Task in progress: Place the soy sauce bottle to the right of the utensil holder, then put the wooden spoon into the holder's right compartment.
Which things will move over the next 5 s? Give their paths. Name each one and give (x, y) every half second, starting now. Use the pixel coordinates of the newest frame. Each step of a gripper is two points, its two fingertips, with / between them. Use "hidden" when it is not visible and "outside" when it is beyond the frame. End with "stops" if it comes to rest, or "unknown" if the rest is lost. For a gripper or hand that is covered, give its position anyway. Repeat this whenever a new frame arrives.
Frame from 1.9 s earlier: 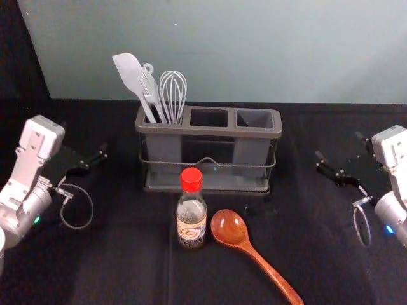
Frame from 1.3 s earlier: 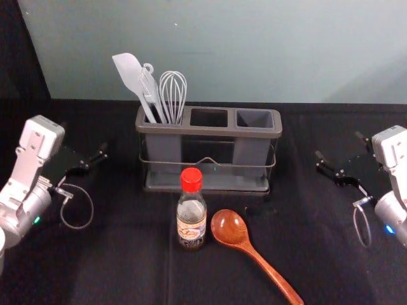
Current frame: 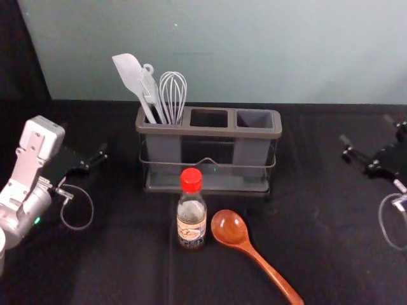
soy sauce bottle with red cap: (191, 210) (191, 210) (191, 210) (191, 210) (191, 210) (192, 210) (192, 210) (192, 209) (192, 205) (210, 188) (263, 183)
robot's right gripper: (341, 140)/(382, 120) (339, 158)/(371, 129) (273, 207)/(295, 167) (217, 228)/(237, 186) (192, 210)/(213, 172) (178, 198)/(201, 163) (175, 193)/(198, 158) (179, 185)/(193, 164) (181, 180)/(190, 166) (200, 162)/(210, 147) (278, 159)/(289, 146)

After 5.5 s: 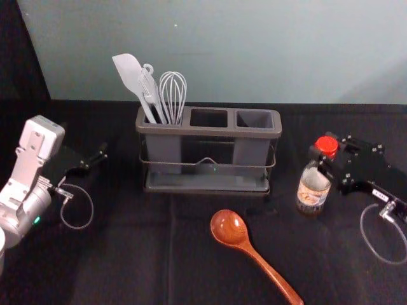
soy sauce bottle with red cap: (316, 177) (309, 168) (302, 158) (296, 150) stops
robot's right gripper: (311, 153)/(324, 141) (315, 129)/(327, 120) (295, 122)/(307, 113) (293, 123)/(305, 114) (295, 124)/(307, 116) (296, 126)/(307, 118) (292, 130)/(308, 119) (287, 134)/(316, 114) (288, 133)/(318, 112) (301, 117)/(334, 93) (272, 136)/(302, 102)

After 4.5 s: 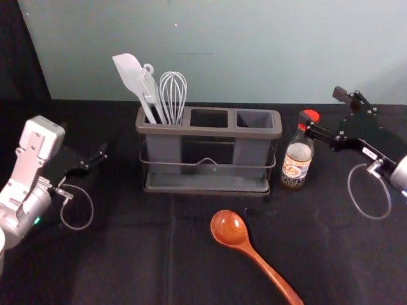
robot's right gripper: (301, 117)/(334, 93) (272, 136)/(302, 102) (232, 207)/(257, 172) (213, 225)/(237, 192) (213, 232)/(237, 201) (214, 239)/(240, 210) (215, 240)/(240, 211) (214, 241)/(240, 213) (212, 242)/(238, 214) stops

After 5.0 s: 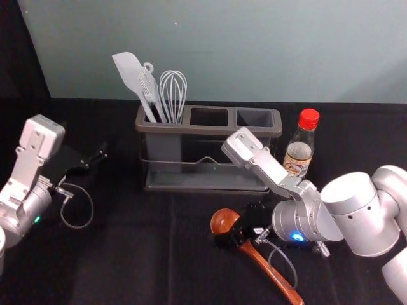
wooden spoon: (251, 251) (251, 251) (242, 216) (239, 169) (243, 111) (243, 68) (246, 45) (244, 43) (241, 49) (240, 66) (242, 82)
robot's right gripper: (212, 241)/(236, 215) (213, 240)/(235, 216) (204, 213)/(227, 188) (204, 155)/(230, 128) (213, 92)/(243, 61) (213, 47)/(244, 14) (216, 25)/outside (214, 23)/outside (210, 30)/(240, 4) (210, 47)/(239, 22) (217, 67)/(244, 43)

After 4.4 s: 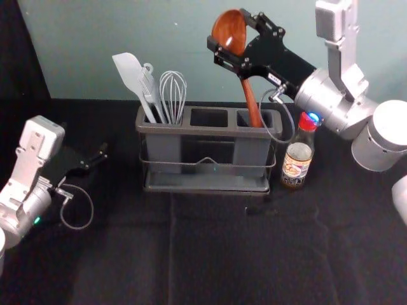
wooden spoon: (239, 62) (242, 79) (244, 95) (247, 112) (249, 117) (249, 118) (246, 119) stops
robot's right gripper: (210, 42)/(238, 17) (216, 65)/(243, 41) (220, 82)/(247, 57) (226, 92)/(253, 68) (231, 97)/(258, 73) (231, 98)/(258, 74) (230, 99)/(259, 73) (229, 100)/(261, 73) (231, 93)/(265, 64) (262, 83)/(303, 56) (326, 95)/(374, 74)

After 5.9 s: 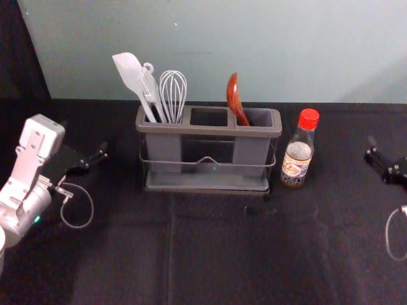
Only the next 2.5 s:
robot's right gripper: (368, 143)/outside (346, 168)/(390, 160) (343, 170)/(386, 162) stops

